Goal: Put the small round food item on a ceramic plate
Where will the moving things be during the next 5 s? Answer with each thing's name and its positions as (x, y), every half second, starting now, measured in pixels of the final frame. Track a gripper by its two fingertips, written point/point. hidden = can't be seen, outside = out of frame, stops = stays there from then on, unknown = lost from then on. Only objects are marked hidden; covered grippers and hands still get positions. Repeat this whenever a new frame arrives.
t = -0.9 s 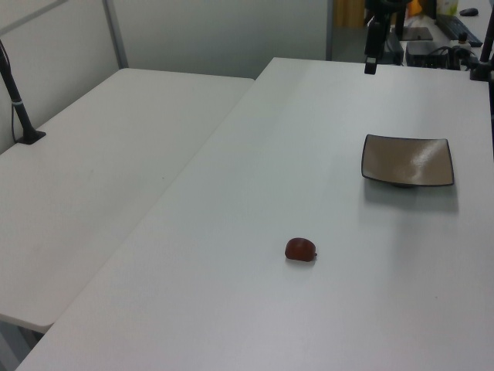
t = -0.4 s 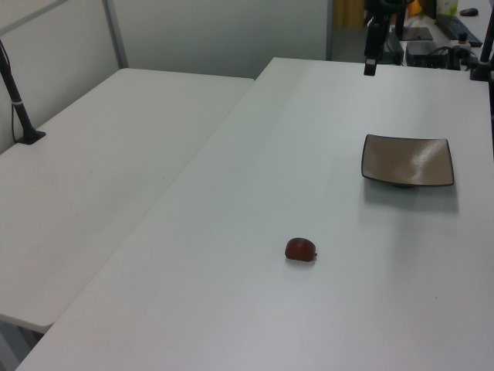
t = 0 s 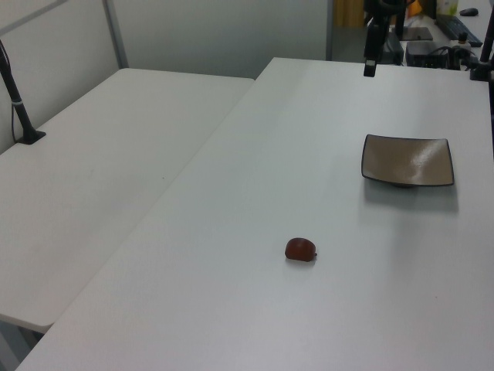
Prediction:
small reddish-brown round food item: (300, 250) (300, 250) (300, 250) (300, 250) (300, 250) (300, 250) (300, 250) (300, 250) (301, 248) (302, 208) (320, 155)
gripper: (374, 63)/(368, 77) (360, 83)/(353, 98) (331, 124)/(322, 141) (313, 153)/(302, 173) (312, 185)/(299, 210) (306, 212)/(294, 237) (306, 230)/(295, 256) (304, 240)/(297, 259) (301, 248)/(299, 254) (296, 220)/(293, 227) (318, 156)/(314, 162)

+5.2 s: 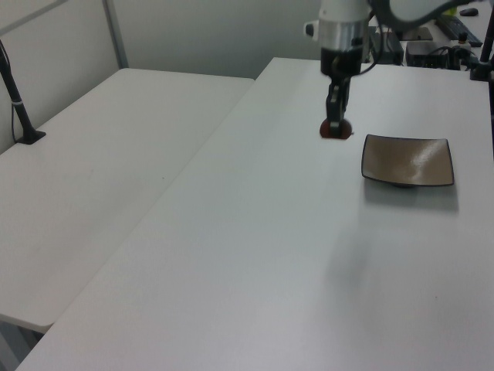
small reddish-brown round food item: (336, 128) (370, 95) (394, 111) (404, 137) (401, 154) (399, 164) (401, 168) stops
gripper: (335, 131)/(333, 136) (371, 96)/(370, 101) (394, 112)/(394, 116) (406, 138)/(406, 143) (400, 153)/(399, 159) (398, 167)/(398, 173) (400, 159)/(398, 173) (397, 115)/(393, 132) (397, 61)/(392, 76) (387, 51)/(380, 63) (366, 49)/(364, 61)

